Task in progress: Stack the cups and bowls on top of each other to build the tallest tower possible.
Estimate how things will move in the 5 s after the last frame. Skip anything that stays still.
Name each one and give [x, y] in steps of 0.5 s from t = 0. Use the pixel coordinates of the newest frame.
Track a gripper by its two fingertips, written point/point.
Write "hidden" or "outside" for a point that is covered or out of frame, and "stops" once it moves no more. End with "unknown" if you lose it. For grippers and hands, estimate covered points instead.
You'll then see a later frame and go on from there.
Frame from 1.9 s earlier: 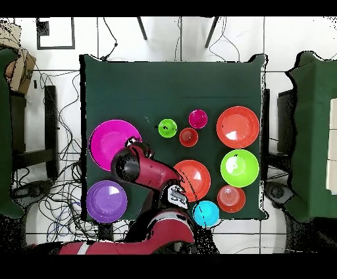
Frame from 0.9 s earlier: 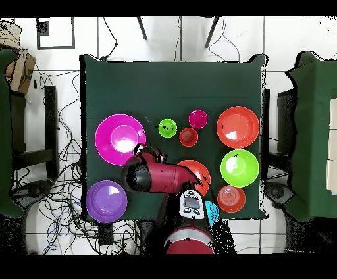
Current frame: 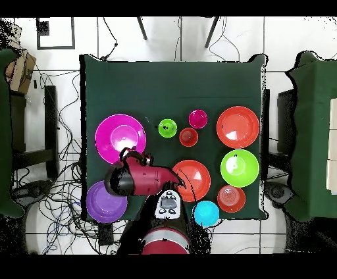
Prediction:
large magenta bowl: [121, 139] [123, 142] [134, 150] [135, 149] [133, 148] [129, 140] [125, 135] [124, 135] [123, 134] [122, 133] [121, 132]
gripper: [138, 147]/[148, 150] [146, 151]/[155, 155] [149, 154]/[157, 158] [145, 156]/[154, 160] [144, 155]/[153, 159] [142, 150]/[151, 153] [143, 144]/[151, 148] [148, 145]/[148, 145] [148, 144]/[148, 144] [146, 140]/[146, 140] [146, 139]/[146, 139]

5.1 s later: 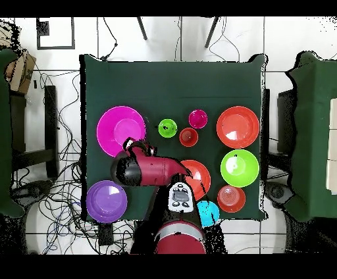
gripper: [146, 139]/[146, 139] [143, 136]/[143, 136] [142, 133]/[142, 133] [143, 136]/[143, 136] [141, 140]/[141, 140] [137, 142]/[137, 142] [145, 141]/[145, 141] [151, 140]/[151, 140] [144, 141]/[144, 141] [144, 143]/[144, 143] [141, 144]/[141, 144]

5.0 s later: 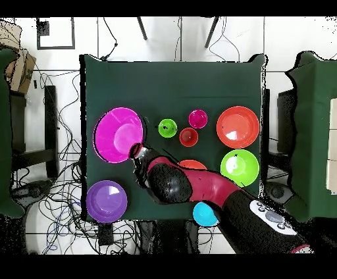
large magenta bowl: [118, 135] [109, 137] [107, 145] [114, 145] [113, 146] [109, 145] [109, 144] [114, 142] [121, 138] [126, 134] [131, 131]
gripper: [141, 144]/[141, 144] [134, 145]/[134, 145] [132, 151]/[132, 151] [139, 153]/[139, 153] [140, 153]/[140, 153] [138, 152]/[138, 152] [137, 150]/[137, 150] [144, 148]/[144, 148] [151, 144]/[151, 144] [158, 140]/[158, 140] [162, 138]/[162, 138]

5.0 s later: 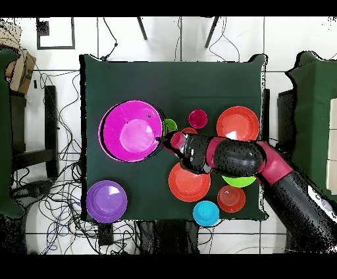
large magenta bowl: [131, 131] [133, 131] [138, 131] [147, 133] [151, 137] [152, 135] [154, 134] [158, 132] [161, 132] [164, 129] [168, 127]
gripper: [162, 138]/[162, 138] [164, 138]/[164, 138] [170, 140]/[170, 140] [177, 141]/[177, 141] [181, 142]/[181, 142] [182, 140]/[182, 140] [185, 138]/[185, 138] [188, 136]/[188, 136] [192, 135]/[192, 135] [195, 130]/[195, 130] [199, 127]/[199, 127]

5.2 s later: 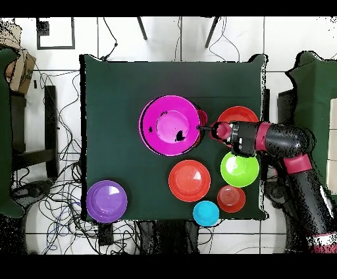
large magenta bowl: [169, 126] [172, 124] [173, 124] [174, 123] [177, 124] [181, 128] [182, 127] [183, 124] stops
gripper: [200, 126]/[200, 126] [203, 125]/[203, 125] [204, 124]/[204, 124] [205, 124]/[205, 124] [208, 124]/[208, 124] [211, 126]/[211, 126] [213, 126]/[213, 126] [209, 126]/[213, 126] [209, 126]/[213, 126] [213, 128]/[217, 128] [223, 138]/[229, 138]

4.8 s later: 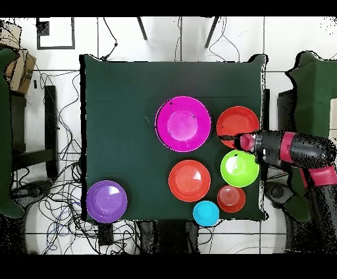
gripper: [220, 135]/[225, 134] [224, 137]/[231, 136] [218, 137]/[227, 136] [207, 153]/[218, 152] [210, 186]/[221, 186] [205, 191]/[216, 191] [202, 194]/[213, 194] [196, 188]/[207, 188] [196, 187]/[206, 187] [201, 184]/[211, 185] [209, 183]/[219, 184]

